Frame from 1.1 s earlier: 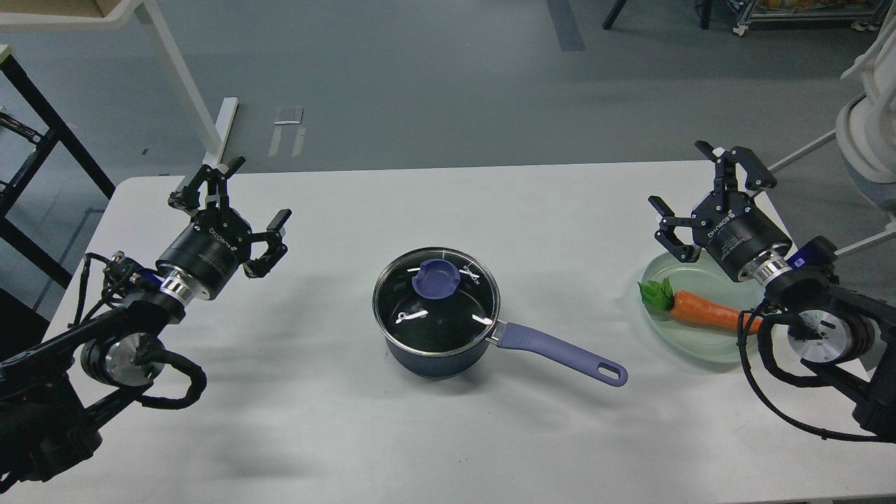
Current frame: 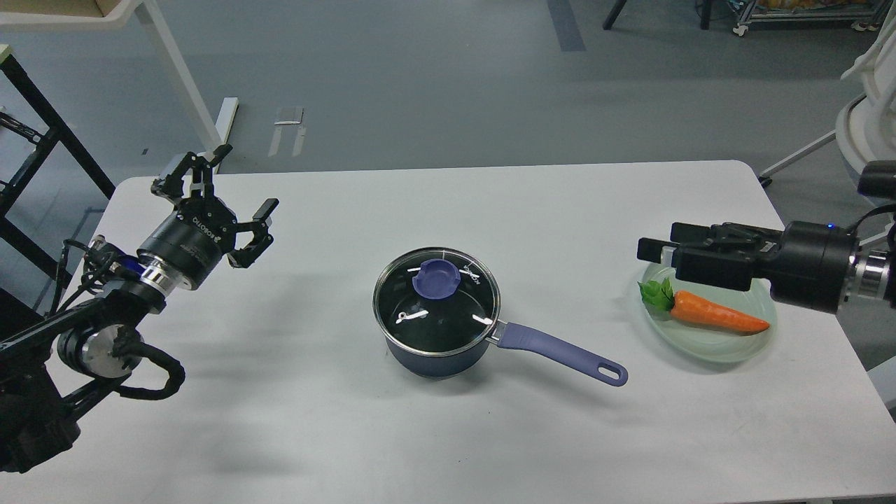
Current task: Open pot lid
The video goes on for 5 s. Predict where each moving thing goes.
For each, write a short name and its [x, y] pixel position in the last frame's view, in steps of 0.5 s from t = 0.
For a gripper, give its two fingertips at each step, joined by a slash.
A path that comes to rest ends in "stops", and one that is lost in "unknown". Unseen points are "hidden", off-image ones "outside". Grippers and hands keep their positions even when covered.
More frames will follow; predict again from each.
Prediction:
glass lid with purple knob: [435, 301] [435, 301] [435, 301] [435, 301] [435, 301] [434, 304] [435, 301] [435, 300] [435, 300] [439, 297] [378, 259]
robot's left gripper: [223, 147]/[267, 196] [216, 143]/[261, 193] [211, 141]/[256, 191] [213, 140]/[258, 190] [219, 140]/[263, 191] [276, 146]/[297, 197] [439, 224]/[407, 201] [470, 298]/[445, 245] [461, 308]/[437, 261] [462, 293]/[454, 276] [404, 251]/[393, 234]
robot's right gripper: [640, 242]/[669, 230] [584, 354]/[605, 306] [562, 379]/[573, 339] [567, 373]/[575, 346] [570, 366]/[575, 349] [570, 365]/[575, 349] [570, 363]/[575, 346] stops

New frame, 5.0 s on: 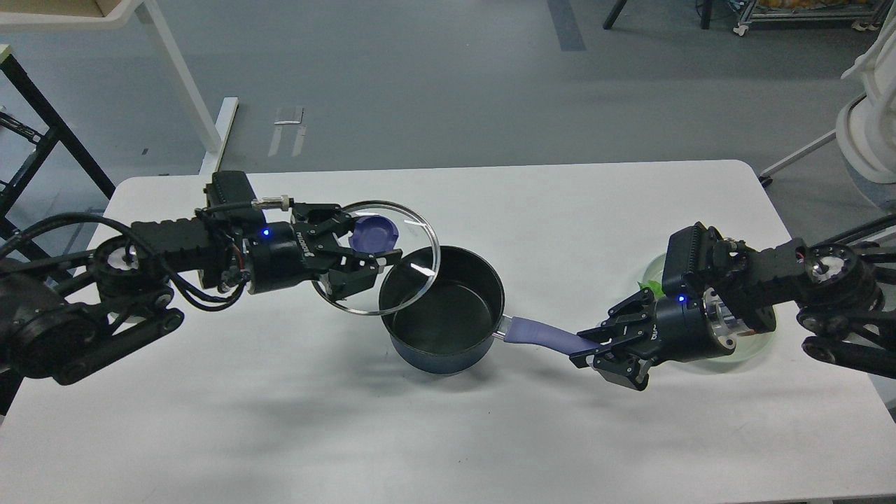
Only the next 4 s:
glass lid with purple knob: [375, 258] [254, 281] [241, 314] [238, 327] [235, 339] stops
robot's left gripper: [399, 248]/[388, 231] [274, 267]/[260, 252] [254, 309]/[236, 295] [256, 327]/[223, 303] [257, 316]/[217, 290] [213, 175]/[199, 211] [189, 127]/[221, 179] [189, 121]/[228, 173] [206, 127]/[244, 179]
robot's right gripper: [576, 361]/[581, 344] [576, 362]/[581, 345] [576, 362]/[581, 345] [576, 363]/[582, 346] [577, 364]/[582, 346] [577, 364]/[583, 345] [578, 374]/[590, 335] [570, 276]/[600, 249] [641, 108]/[640, 158]

